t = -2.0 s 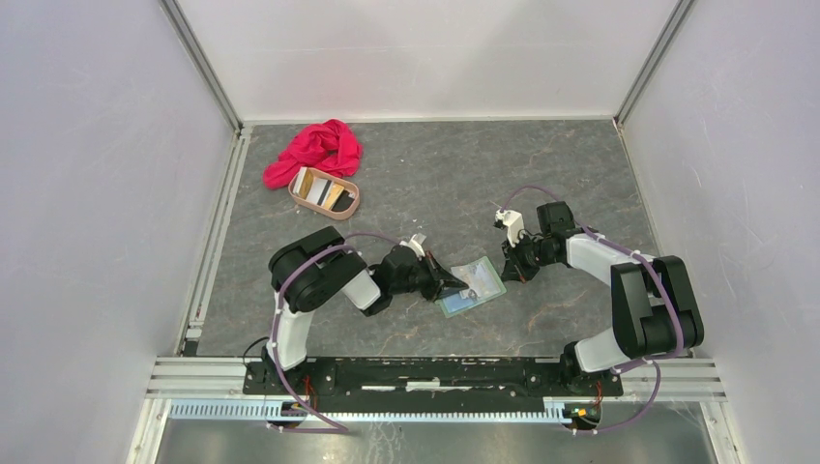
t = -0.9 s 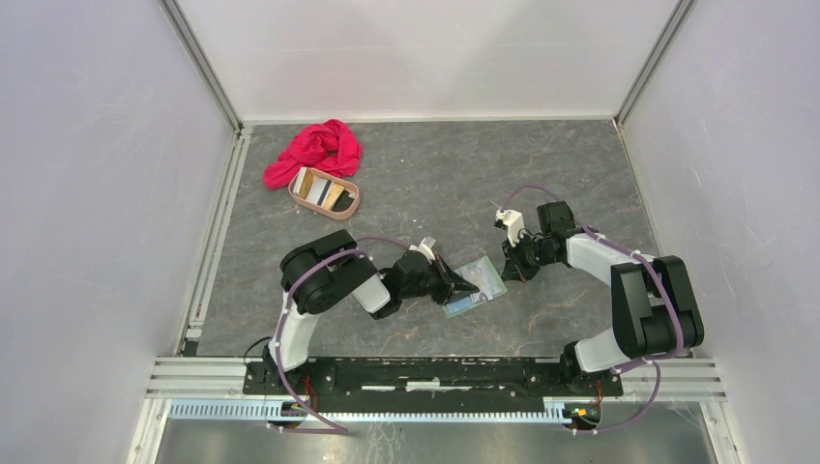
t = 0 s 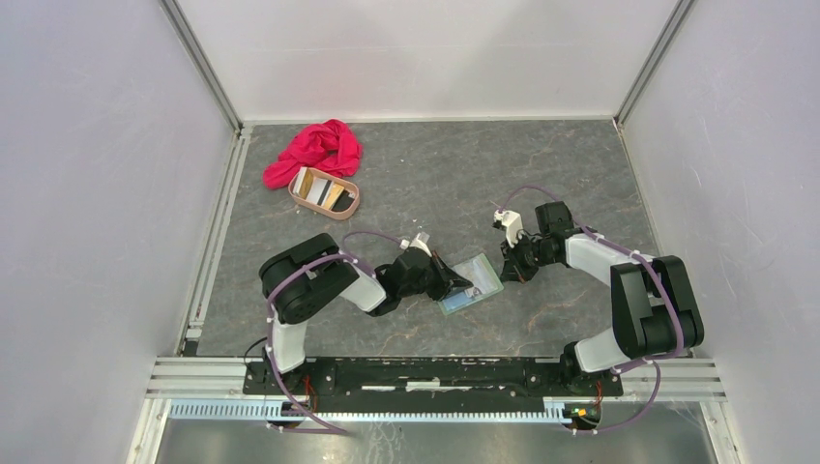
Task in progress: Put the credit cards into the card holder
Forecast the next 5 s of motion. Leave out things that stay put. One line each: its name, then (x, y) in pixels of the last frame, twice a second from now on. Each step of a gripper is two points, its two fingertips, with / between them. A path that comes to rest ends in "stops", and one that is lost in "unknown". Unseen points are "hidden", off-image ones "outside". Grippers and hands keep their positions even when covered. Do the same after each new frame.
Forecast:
white credit card: (470, 281) (467, 280) (466, 278) (468, 276) (470, 276) (469, 277) (465, 279) (462, 279) (460, 279) (456, 279) (450, 279)
green card holder: (469, 285) (467, 282) (464, 279) (464, 278) (464, 278) (464, 278) (460, 279) (456, 279) (452, 278) (447, 278) (443, 278)
robot's left gripper: (470, 283)/(470, 283) (467, 281)/(467, 281) (466, 279)/(466, 279) (469, 278)/(469, 278) (470, 279)/(477, 273) (466, 282)/(476, 274) (461, 284)/(472, 277) (457, 283)/(471, 277) (454, 283)/(469, 278) (448, 281)/(467, 277) (442, 281)/(464, 279)

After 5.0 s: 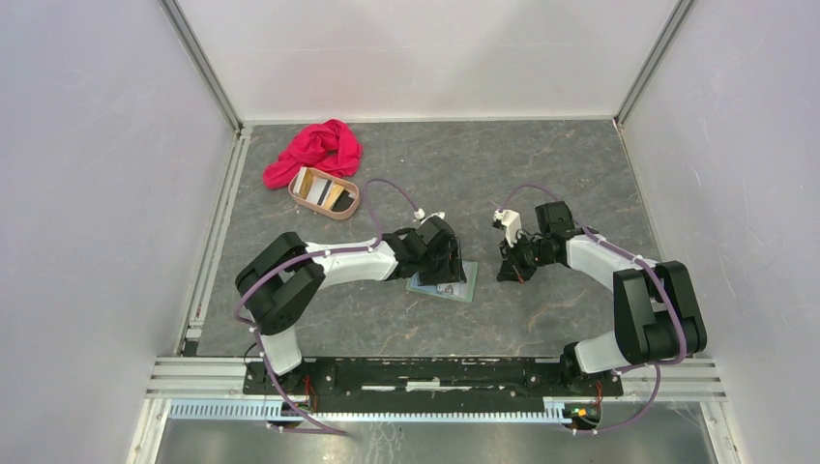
white credit card: (450, 279) (448, 279) (451, 278) (464, 278) (465, 278) (468, 278) (473, 276) stops
green card holder: (443, 278) (443, 278) (445, 278) (456, 277) (456, 277) (456, 277) (458, 275) stops
robot's left gripper: (442, 281)/(464, 279) (439, 276)/(459, 273) (442, 276)/(461, 273) (452, 279)/(472, 278) (452, 278)/(472, 278) (458, 277)/(478, 277) (464, 276)/(483, 276) stops

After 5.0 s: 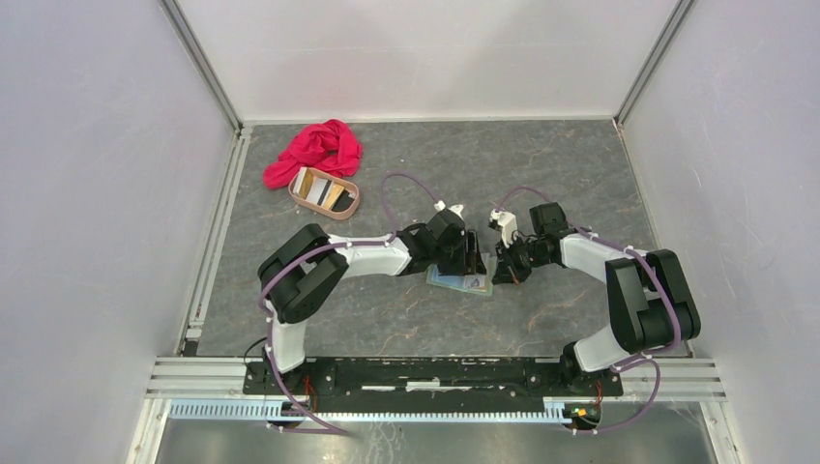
robot's left gripper: (467, 273)/(486, 273) (471, 255)/(488, 256) (400, 259)/(425, 258) (410, 278)/(435, 277) (418, 268)/(444, 267) (423, 264)/(442, 264) (422, 265)/(434, 266) (418, 265)/(430, 265) (414, 265)/(423, 265) (415, 263)/(416, 263) (424, 263)/(424, 263)
robot's right gripper: (492, 280)/(492, 280) (500, 269)/(500, 269) (500, 277)/(506, 269) (497, 279)/(502, 276) (495, 273)/(501, 273) (495, 267)/(499, 267) stops

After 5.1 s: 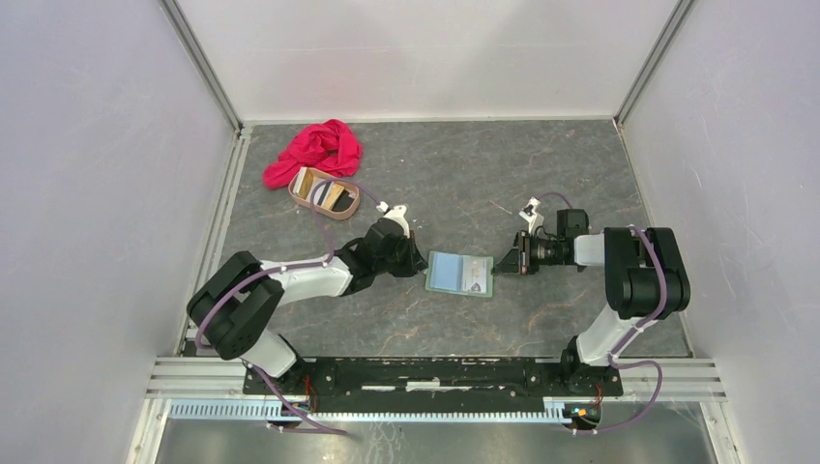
white credit card: (475, 276) (474, 274) (468, 271) (477, 273) (477, 273) (477, 273) (477, 267) (478, 258) (478, 250) (470, 256) hidden
green card holder: (460, 274) (460, 276) (455, 276) (464, 277) (464, 277) (464, 277) (465, 272) (467, 264) (466, 259) (458, 266) (455, 268)
robot's left gripper: (427, 264)/(427, 264) (433, 271)/(433, 271) (431, 276)/(431, 276) (423, 278)/(423, 278) (425, 279)/(425, 279) (431, 282)/(431, 282) (436, 280)/(436, 280) (438, 278)/(438, 278) (443, 270)/(443, 270) (438, 276)/(438, 276) (433, 279)/(433, 279)
robot's right gripper: (492, 270)/(493, 270) (493, 261)/(493, 261) (459, 257)/(459, 257) (455, 250)/(457, 245) (491, 262)/(501, 255) (485, 267)/(492, 263) (482, 263)/(483, 261) (485, 250)/(485, 250) (478, 244)/(478, 244) (457, 261)/(460, 255) (447, 278)/(449, 272)

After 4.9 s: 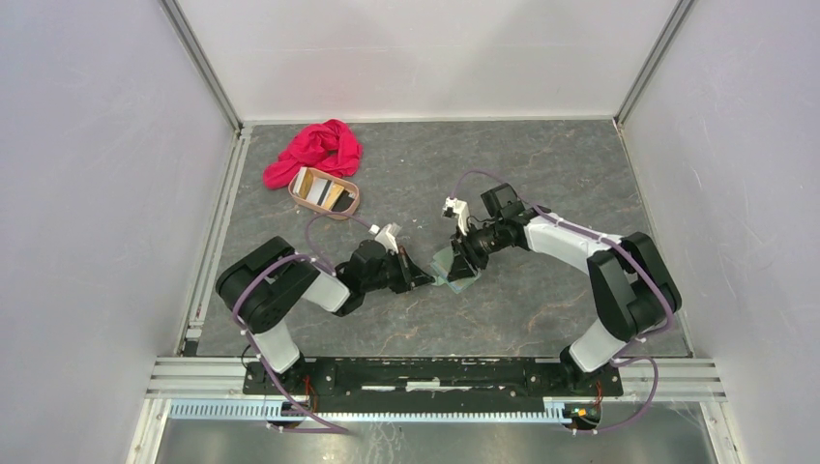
robot's left gripper: (434, 279)/(434, 279) (434, 275)/(434, 275) (446, 263)/(446, 263) (449, 262)/(449, 262) (448, 262)/(448, 262) (450, 259)/(450, 259) stops
robot's right gripper: (448, 278)/(451, 271) (451, 280)/(452, 278) (452, 280)/(452, 279) (453, 270)/(453, 268) (468, 261)/(468, 261) stops

